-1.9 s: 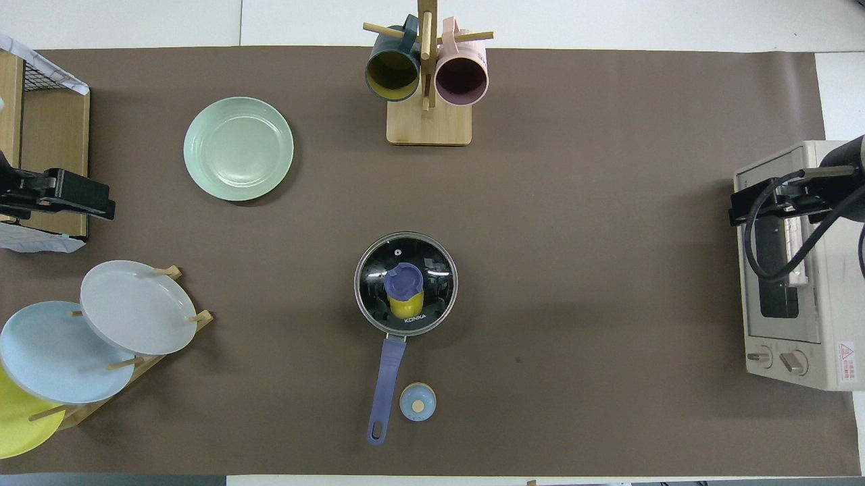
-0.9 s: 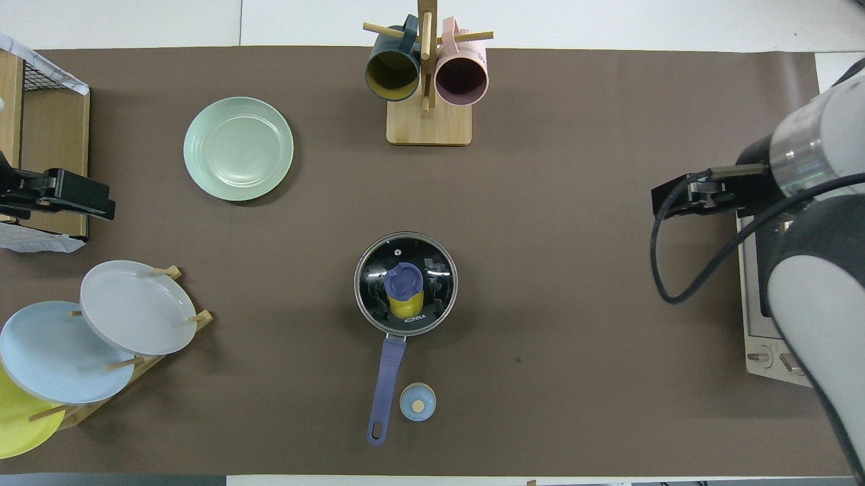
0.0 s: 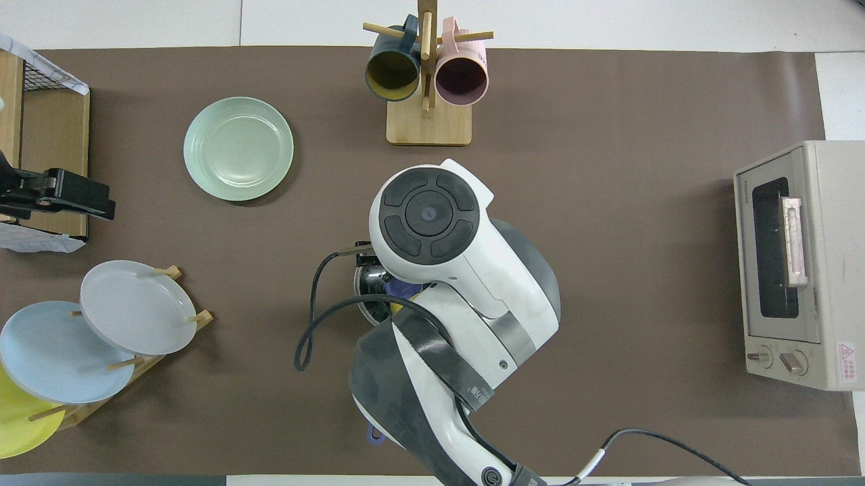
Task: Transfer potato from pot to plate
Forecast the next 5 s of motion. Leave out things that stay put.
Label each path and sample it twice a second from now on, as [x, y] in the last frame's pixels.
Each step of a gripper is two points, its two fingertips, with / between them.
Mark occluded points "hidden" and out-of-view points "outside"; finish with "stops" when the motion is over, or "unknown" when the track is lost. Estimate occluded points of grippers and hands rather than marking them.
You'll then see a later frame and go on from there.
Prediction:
glass lid with blue knob: [406, 282] [406, 282] [406, 282] [406, 282] [406, 282] [408, 277] [430, 260] [505, 233] [608, 219] [637, 226] [645, 232]
robot's left gripper: [104, 208]/[25, 209] [104, 208]/[25, 209] [104, 209]/[25, 209] [104, 209]/[25, 209] [104, 209]/[25, 209] [111, 213]/[32, 214] [121, 223]/[43, 225] [257, 246]/[187, 254] [377, 248]/[318, 261] [416, 253]/[364, 264] [415, 261]/[365, 273]
robot's right gripper: [444, 252]/[384, 259] [429, 274]/[374, 285] [429, 273]/[376, 285] [429, 272]/[378, 284] [426, 274]/[383, 284] [422, 275]/[387, 283] [446, 250]/[409, 260] [543, 201]/[509, 215] [630, 199]/[600, 215] [658, 211]/[630, 228] [667, 216]/[637, 234]

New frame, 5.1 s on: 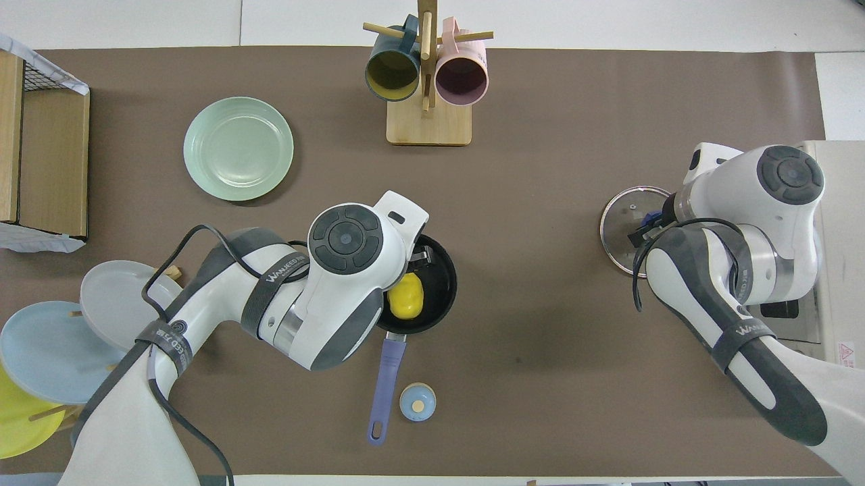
yellow potato: [404, 293] hidden hidden hidden hidden hidden [286, 208] [222, 159] [224, 139] [239, 140] [243, 142]
robot's left gripper: [415, 262]/[365, 274] [426, 277]/[378, 288] [435, 288]/[387, 298] [434, 290]/[386, 300] [425, 290]/[392, 298] [420, 284]/[389, 291] [337, 217]/[299, 230] [217, 148]/[181, 156] [236, 132]/[206, 137] [251, 142]/[222, 147] [235, 120]/[185, 127]
robot's right gripper: [670, 215]/[636, 235] [698, 191]/[648, 214] [782, 203]/[712, 217] [798, 223]/[725, 234] [807, 225]/[733, 233] [817, 224]/[742, 230] [823, 224]/[748, 229] [828, 214]/[752, 220] [825, 216]/[750, 219] stops

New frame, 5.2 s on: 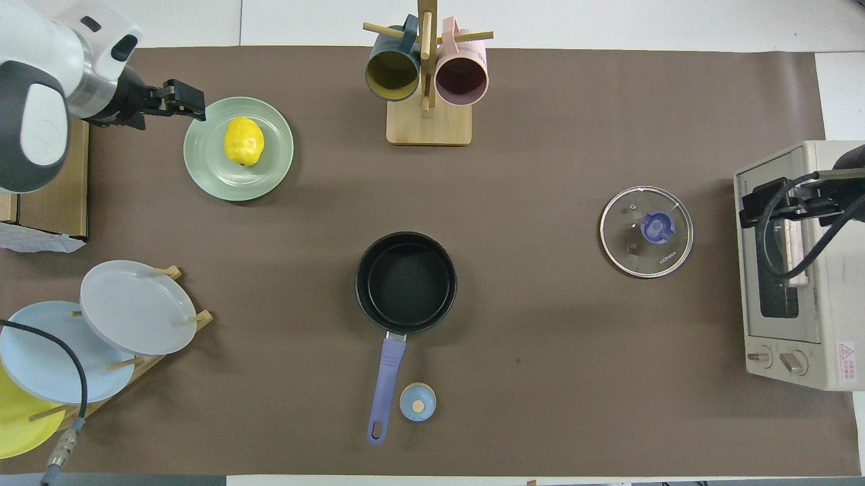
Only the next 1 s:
robot's left gripper: [193, 112]/[136, 121] [103, 169]/[30, 176] [102, 218]/[28, 225]

